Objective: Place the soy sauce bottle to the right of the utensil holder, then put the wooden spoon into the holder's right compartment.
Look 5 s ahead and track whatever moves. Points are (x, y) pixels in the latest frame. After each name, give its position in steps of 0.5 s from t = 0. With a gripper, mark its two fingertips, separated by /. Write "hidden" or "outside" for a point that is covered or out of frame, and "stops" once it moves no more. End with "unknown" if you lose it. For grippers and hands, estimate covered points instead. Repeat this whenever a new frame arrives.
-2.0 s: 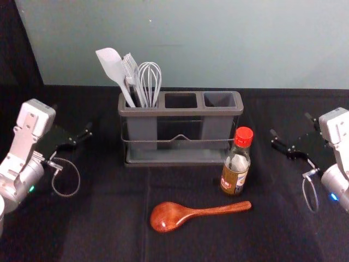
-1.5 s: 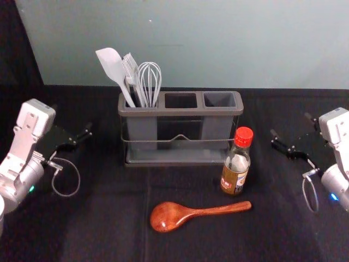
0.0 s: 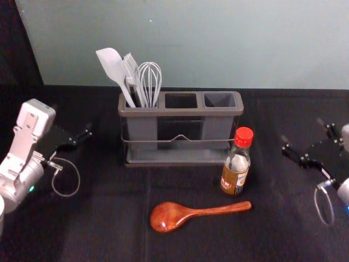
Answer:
soy sauce bottle with red cap: (237, 162) (237, 162) (237, 162) (237, 162) (238, 161) (250, 155) (267, 141) (264, 131) (260, 127) (256, 127) (255, 127)
robot's right gripper: (283, 140)/(317, 123) (275, 165)/(306, 143) (239, 161)/(266, 137) (221, 146)/(245, 125) (229, 143)/(242, 132) (246, 134)/(257, 125) (265, 119)/(277, 112) (262, 109)/(273, 102) (255, 103)/(266, 97) (248, 105)/(265, 95) (256, 108)/(285, 89)

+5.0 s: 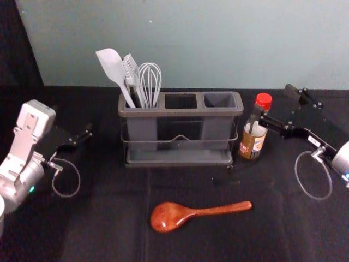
wooden spoon: (196, 214) (196, 214) (196, 214) (196, 214) (194, 214) (192, 217) (191, 218) (191, 218) (191, 217) (197, 188) (202, 158)
robot's right gripper: (256, 108)/(285, 89) (238, 171)/(257, 140) (217, 210)/(226, 173) (193, 235)/(200, 198) (174, 244)/(180, 207) (168, 245)/(172, 208) (170, 242)/(173, 204) (160, 245)/(162, 207) (159, 242)/(161, 211) (166, 228)/(169, 197) (164, 190)/(173, 159)

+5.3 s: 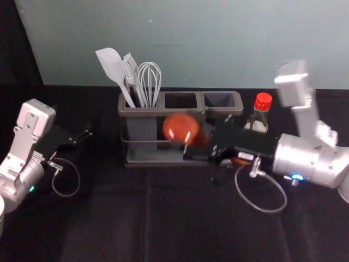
wooden spoon: (206, 139) (219, 93) (218, 60) (209, 41) (208, 41) (209, 48) (210, 61) (212, 74) (214, 87) (210, 108) (210, 108)
robot's right gripper: (171, 149)/(186, 120) (194, 78)/(214, 61) (196, 33)/(218, 23) (188, 13)/(211, 7) (189, 14)/(214, 9) (190, 20)/(215, 16) (191, 32)/(215, 27) (193, 45)/(217, 41) (198, 53)/(222, 49) (198, 52)/(226, 49) (209, 68)/(239, 61)

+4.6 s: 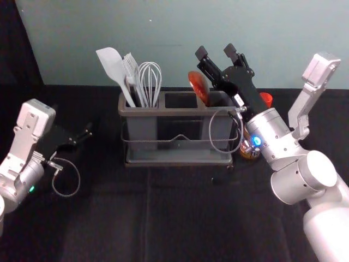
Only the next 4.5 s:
robot's right gripper: (198, 52)/(226, 48) (214, 74)/(244, 67) (244, 119)/(276, 106) (268, 143)/(300, 131) (296, 124)/(330, 115) (277, 114)/(310, 102) (274, 112)/(307, 99) stops

